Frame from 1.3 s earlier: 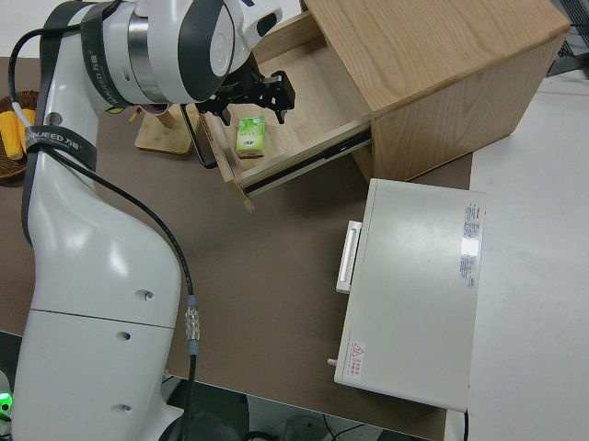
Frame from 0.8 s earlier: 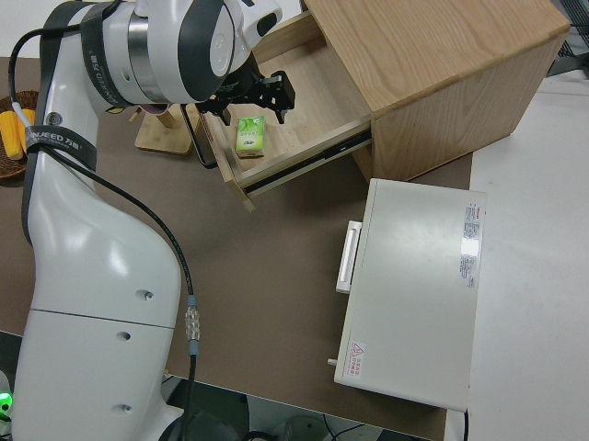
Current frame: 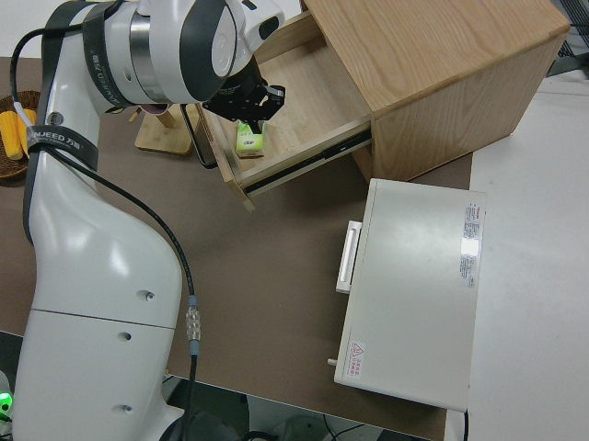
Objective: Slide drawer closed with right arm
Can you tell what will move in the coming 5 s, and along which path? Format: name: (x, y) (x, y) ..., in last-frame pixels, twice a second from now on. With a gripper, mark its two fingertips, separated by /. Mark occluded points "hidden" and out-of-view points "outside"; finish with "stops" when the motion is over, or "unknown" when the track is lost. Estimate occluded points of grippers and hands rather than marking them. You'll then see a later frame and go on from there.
wooden drawer with black handle: (278, 108) (278, 108) (278, 108) (278, 108) (278, 108) (280, 107) (318, 90) (355, 73) (388, 58) (394, 55) (400, 52)
black robot gripper: (257, 132)/(257, 116) (210, 136)/(212, 124) (164, 140)/(167, 133) (147, 146)/(151, 140) (159, 151)/(164, 146) (188, 154)/(192, 149) (232, 146)/(236, 142) (276, 139)/(280, 134) (315, 132)/(319, 128) (320, 131)/(324, 126) (325, 129)/(330, 124)

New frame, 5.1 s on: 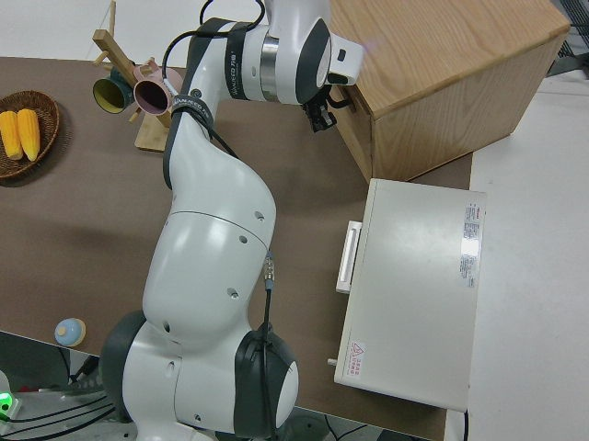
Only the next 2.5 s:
black robot gripper: (327, 129)/(331, 124) (283, 126)/(287, 122) (240, 124)/(243, 120) (227, 129)/(243, 127) (220, 135)/(249, 136) (216, 139)/(252, 141)

